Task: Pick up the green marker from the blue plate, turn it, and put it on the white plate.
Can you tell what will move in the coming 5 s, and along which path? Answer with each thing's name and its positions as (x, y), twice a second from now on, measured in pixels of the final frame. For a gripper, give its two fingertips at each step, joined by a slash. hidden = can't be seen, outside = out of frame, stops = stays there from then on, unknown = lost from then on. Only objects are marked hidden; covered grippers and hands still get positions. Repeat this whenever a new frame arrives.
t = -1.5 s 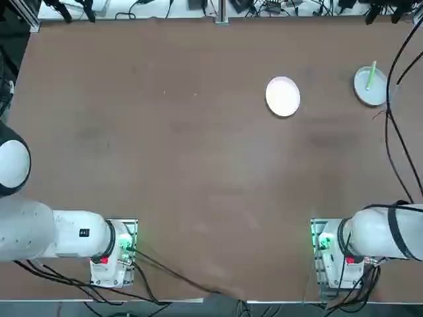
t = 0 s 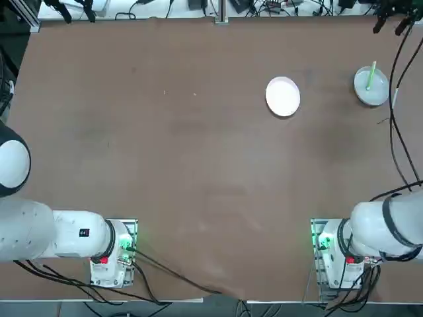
green marker: (371, 75) (371, 75) (371, 75) (371, 75) (371, 75) (371, 76) (374, 71) (374, 56) (347, 48) (317, 57) (297, 65)
right gripper: (375, 32)/(397, 34) (373, 49)/(391, 51) (368, 63)/(384, 66) (366, 71)/(380, 73) (364, 75)/(377, 78) (365, 78)/(374, 80) (369, 74)/(376, 75) (368, 58)/(376, 60) (340, 49)/(348, 53) (311, 56)/(317, 61) (293, 63)/(297, 70)

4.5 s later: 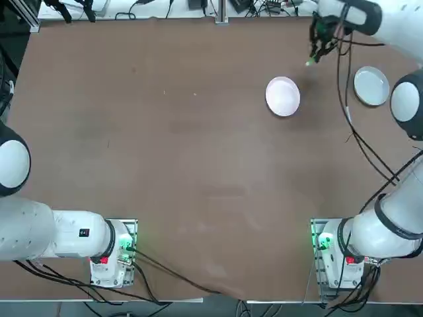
green marker: (317, 57) (297, 65) (288, 77) (283, 90) (282, 94) (281, 98) (281, 100) stops
right gripper: (311, 56)/(317, 61) (293, 63)/(297, 70) (286, 76)/(288, 83) (281, 88)/(283, 95) (281, 92)/(281, 99) (279, 93)/(281, 102) (279, 86)/(285, 100) (292, 71)/(302, 84) (309, 53)/(324, 63) (330, 37)/(350, 44) (358, 28)/(381, 31)

